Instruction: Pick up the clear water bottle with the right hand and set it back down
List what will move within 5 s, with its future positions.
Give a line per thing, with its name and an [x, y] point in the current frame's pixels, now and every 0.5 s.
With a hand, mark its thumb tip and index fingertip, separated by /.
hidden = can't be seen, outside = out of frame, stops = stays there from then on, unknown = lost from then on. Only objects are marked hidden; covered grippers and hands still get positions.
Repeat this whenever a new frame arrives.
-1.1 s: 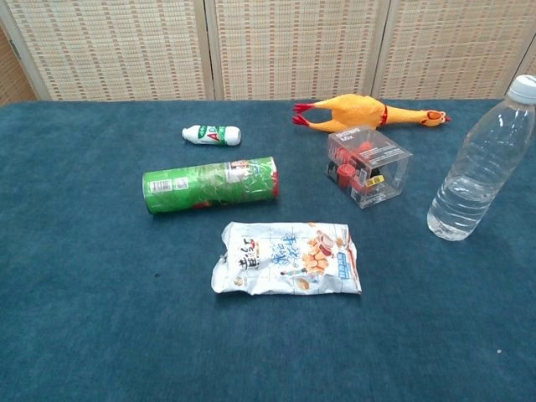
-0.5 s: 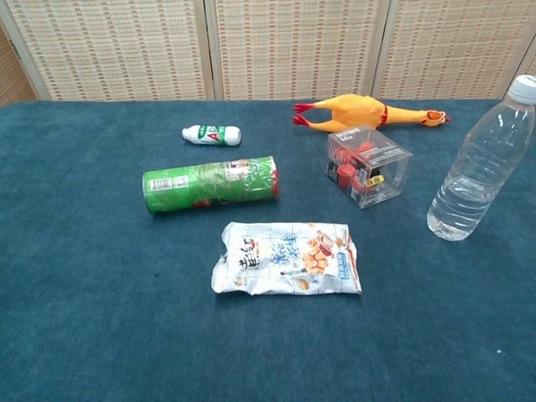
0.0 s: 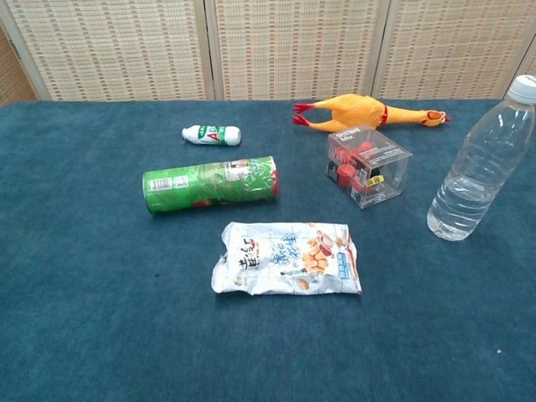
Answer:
clear plastic water bottle: [481, 165] [481, 165] [481, 165] [476, 164] [487, 150] [494, 140] [488, 139] [482, 143] [516, 137] [503, 156] [492, 172]
right robot hand: outside outside [493, 194]/[488, 138] [471, 194]/[465, 136] [461, 175]/[454, 141] [461, 165]/[450, 147] [455, 171]/[439, 150] [471, 142]/[452, 131] [489, 168]/[482, 140] [477, 191]/[465, 162] [489, 159]/[465, 152]

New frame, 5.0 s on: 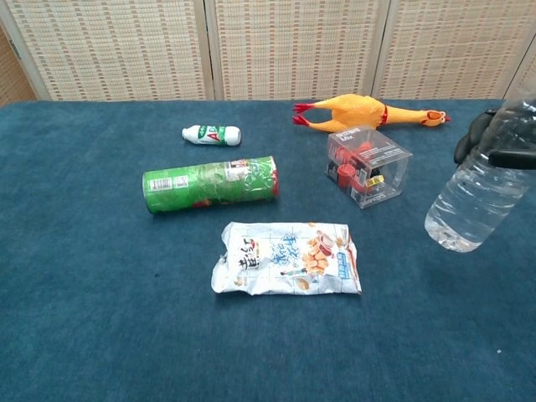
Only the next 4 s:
clear plastic water bottle: [492, 172] [503, 151] [497, 128] [499, 134] [501, 133] [494, 154] [499, 158] [509, 161] [518, 164]
right robot hand: [489, 159]/[465, 152] [483, 160]/[467, 145] [470, 154]/[455, 133] [471, 162]/[461, 141] [477, 150]/[466, 133] [470, 163]/[461, 153] [475, 171]/[469, 138] [499, 172]/[493, 99] [524, 173]/[515, 90]

